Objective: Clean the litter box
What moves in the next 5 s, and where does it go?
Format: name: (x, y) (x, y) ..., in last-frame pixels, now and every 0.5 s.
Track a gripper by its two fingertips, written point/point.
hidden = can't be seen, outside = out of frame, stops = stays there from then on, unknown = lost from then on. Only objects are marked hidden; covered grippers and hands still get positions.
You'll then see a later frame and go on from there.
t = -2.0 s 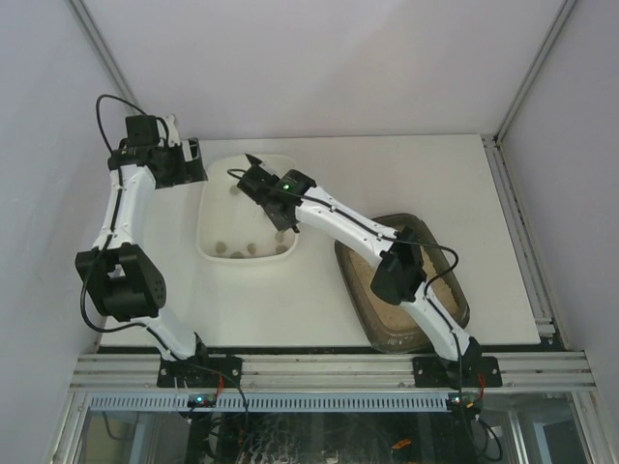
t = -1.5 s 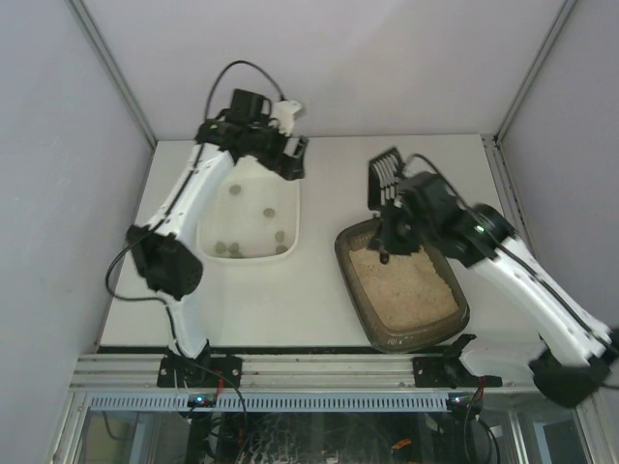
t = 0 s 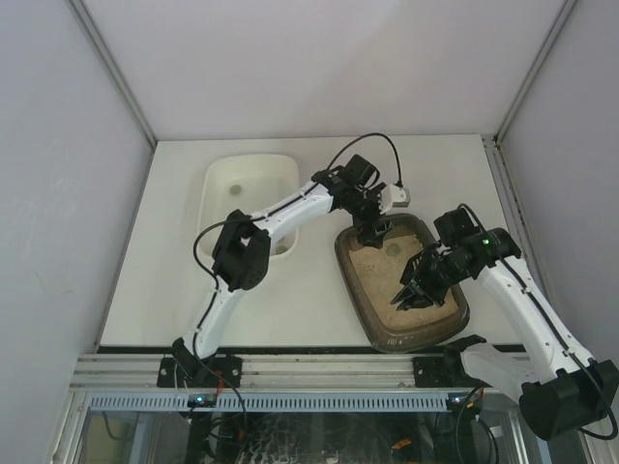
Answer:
black slotted litter scoop: (416, 276) (415, 276) (409, 271) (402, 266) (394, 261) (385, 256) (388, 261) (395, 276) (399, 284) (400, 276) (404, 275)
brown litter box: (401, 283) (401, 283) (401, 283) (399, 282) (394, 282) (389, 281) stops
grey-green clump: (393, 249) (393, 249) (392, 249) (388, 250) (380, 250) (371, 251) (378, 253) (387, 266) (389, 274) (389, 262) (391, 260)
robot's left gripper: (377, 223)/(381, 248) (363, 223)/(371, 250) (351, 231)/(362, 255) (341, 237)/(354, 255) (336, 240)/(350, 256) (331, 241)/(346, 257) (331, 240)/(346, 257) (332, 228)/(351, 246) (337, 227)/(357, 242) (348, 194)/(374, 203) (340, 199)/(368, 209)
robot's right gripper: (395, 304)/(397, 306) (394, 310)/(397, 312) (388, 303)/(391, 306) (381, 287)/(383, 289) (364, 284)/(366, 287) (355, 280)/(357, 283) (366, 288)/(367, 290) (374, 309)/(376, 311) (377, 318)/(378, 320) stops

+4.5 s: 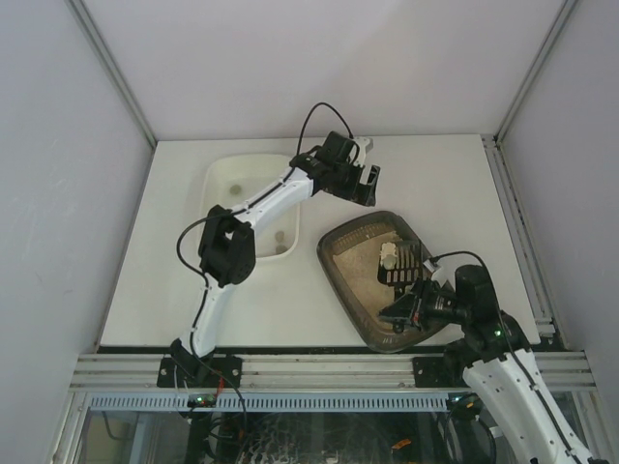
black slotted litter scoop: (400, 275) (404, 275) (403, 275) (403, 271) (403, 268) (404, 264) (405, 265) (407, 264) (403, 264) (407, 262) (403, 265)
grey-green clump: (389, 260) (392, 260) (392, 261) (391, 258) (391, 254) (391, 251) (392, 253) (394, 253) (390, 253) (393, 248) (390, 253)
robot's left gripper: (348, 195)/(374, 204) (341, 200)/(369, 210) (340, 214)/(369, 222) (344, 215)/(373, 225) (340, 220)/(369, 230) (333, 228)/(361, 239) (339, 220)/(367, 232) (347, 213)/(375, 225) (349, 220)/(376, 233) (346, 225)/(373, 238) (344, 233)/(370, 248)
robot's right gripper: (378, 316)/(379, 317) (380, 320)/(380, 321) (379, 319)/(380, 320) (379, 310)/(380, 312) (380, 307)/(381, 308) (381, 306)/(382, 308) (384, 311)/(385, 312) (386, 310)/(387, 312) (386, 306)/(387, 307) (387, 305)/(388, 306) (383, 315)/(384, 316)

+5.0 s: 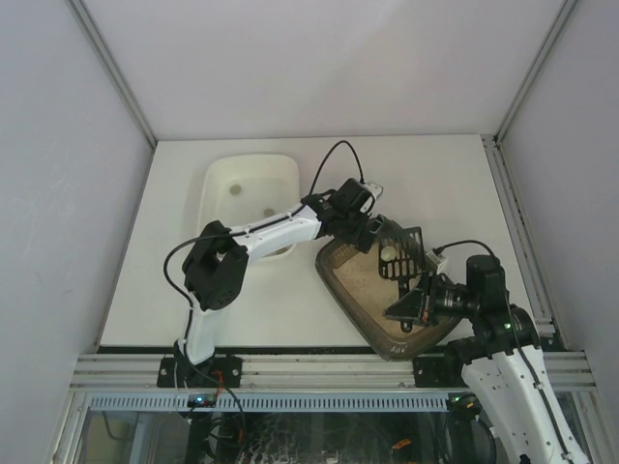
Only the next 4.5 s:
black slotted litter scoop: (402, 266) (405, 268) (395, 234) (279, 177) (254, 221) (321, 220) (382, 249) (381, 267) (385, 278) (388, 285)
grey-green clump: (389, 253) (391, 255) (381, 223) (267, 172) hidden (230, 238) stops
robot's left gripper: (344, 233)/(370, 248) (334, 207)/(361, 223) (289, 172)/(318, 180) (191, 148)/(225, 144) (168, 177)/(204, 171) (171, 176)/(206, 169) (190, 185)/(221, 174) (199, 189)/(228, 177) stops
robot's right gripper: (384, 312)/(385, 313) (386, 315)/(387, 316) (375, 279)/(376, 280) (272, 224)/(274, 224) (280, 251)/(283, 250) (299, 225)/(302, 223) (389, 299)/(392, 299) (386, 317)/(389, 317) (386, 321)/(395, 322) (385, 286)/(424, 284)

